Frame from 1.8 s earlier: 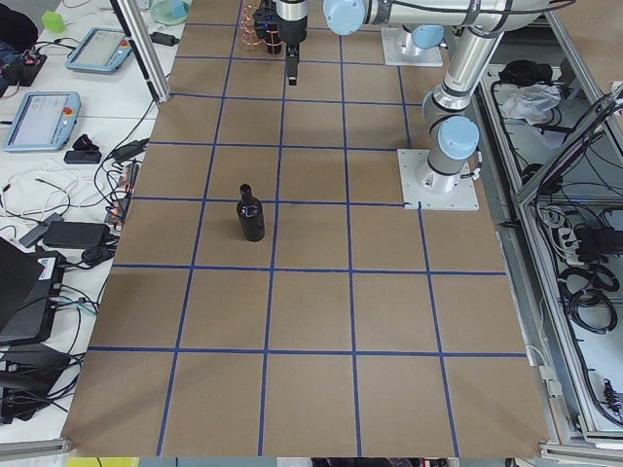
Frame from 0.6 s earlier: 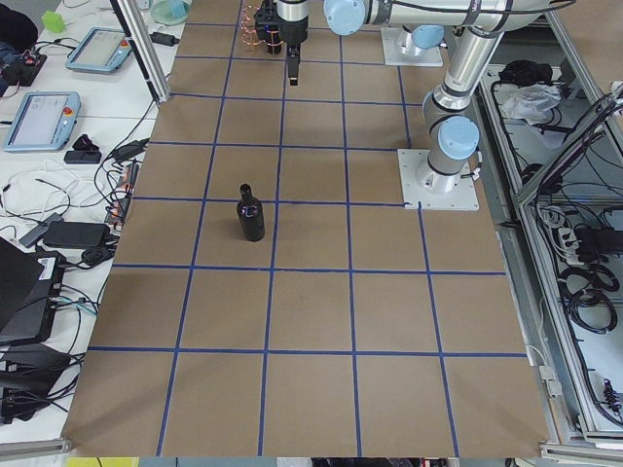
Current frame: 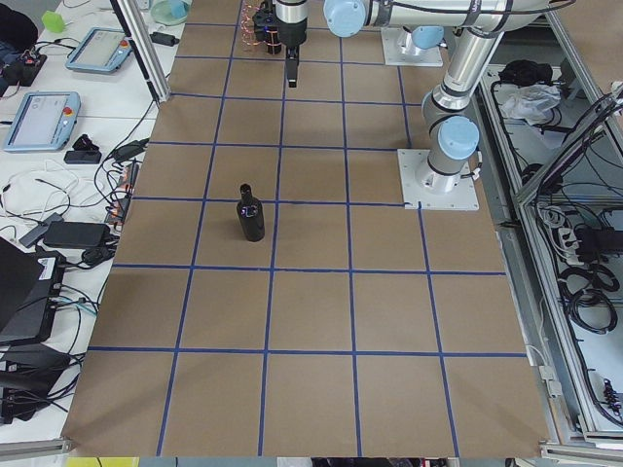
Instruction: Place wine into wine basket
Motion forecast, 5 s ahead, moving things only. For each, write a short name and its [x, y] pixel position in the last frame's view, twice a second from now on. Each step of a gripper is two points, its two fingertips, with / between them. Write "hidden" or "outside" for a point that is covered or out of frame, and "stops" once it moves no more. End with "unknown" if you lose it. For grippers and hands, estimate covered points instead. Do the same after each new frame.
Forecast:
robot's left gripper: [293, 87]/[294, 67] [293, 87]/[294, 67] [293, 87]/[294, 67] [294, 87]/[294, 67] [293, 87]/[294, 67] [293, 87]/[294, 67] [285, 112]/[286, 89] [267, 155]/[271, 129] [246, 182]/[250, 155] [239, 198]/[243, 171] [239, 206]/[242, 180]

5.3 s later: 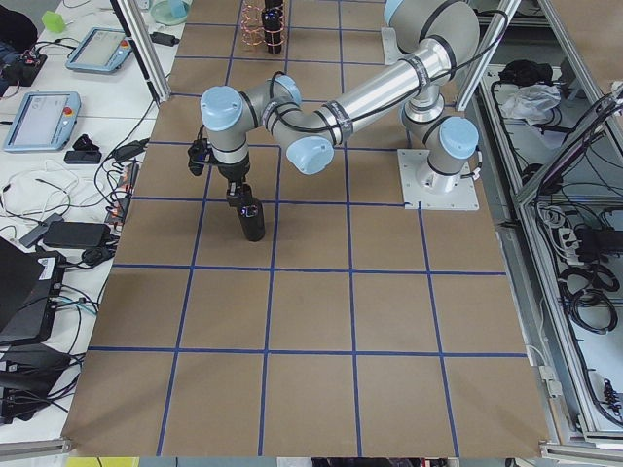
dark wine bottle: [250, 215] [250, 215] [250, 214] [249, 197] [249, 181] [253, 160] [270, 127] [288, 102] [308, 96] [317, 95] [320, 97]
robot's left gripper: [240, 206]/[243, 184] [245, 207]/[247, 186] [248, 202]/[250, 191] [253, 201]/[254, 191] [248, 182]/[249, 172] [249, 139]/[251, 131] [270, 98]/[271, 90] [300, 79]/[301, 72] [316, 78]/[318, 71] [321, 79]/[322, 72] [322, 81]/[324, 74]

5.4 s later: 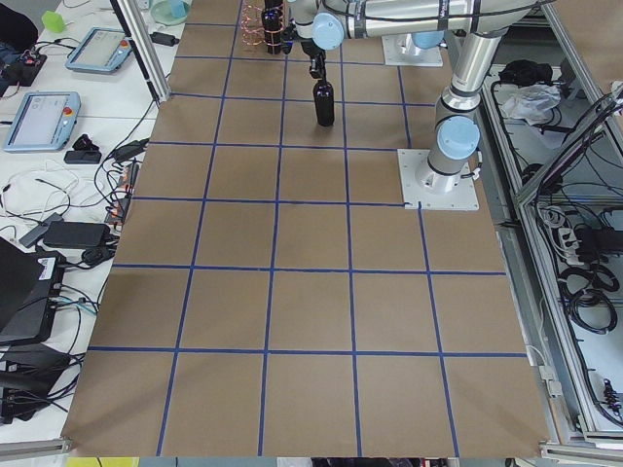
robot's left gripper: [323, 83]/[324, 76] [319, 76]/[321, 58] [295, 69]/[295, 49] [280, 94]/[278, 74] [291, 104]/[289, 85] [297, 107]/[295, 88] stops
robot's right gripper: outside outside outside outside [315, 11]/outside [329, 46]/[332, 31] [326, 68]/[329, 52] [326, 78]/[329, 62] [327, 84]/[331, 69] stops

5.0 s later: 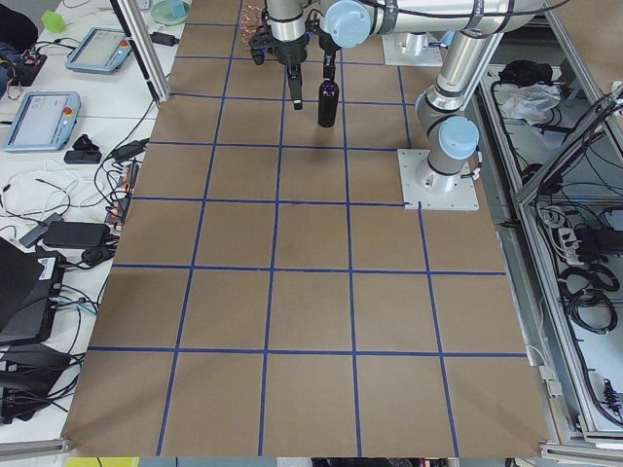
dark wine bottle: [328, 99] [328, 100] [328, 100] [327, 96] [323, 75] [313, 55] [298, 36] [283, 17] [275, 7] stops
robot's left gripper: [299, 110]/[297, 90] [299, 110]/[298, 91] [299, 110]/[298, 91] [299, 110]/[298, 91] [300, 110]/[298, 91] [299, 105]/[297, 84] [303, 93]/[301, 73] stops
robot's right gripper: [327, 84]/[329, 73] [329, 85]/[331, 75] [330, 84]/[332, 78] [329, 81]/[330, 76] [326, 57]/[328, 52] [320, 4]/outside outside outside outside outside outside

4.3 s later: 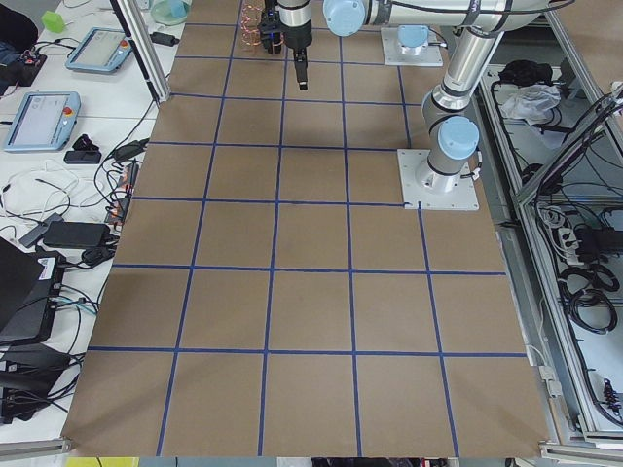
dark wine bottle: [274, 7] [273, 10] [273, 12] [273, 15] stops

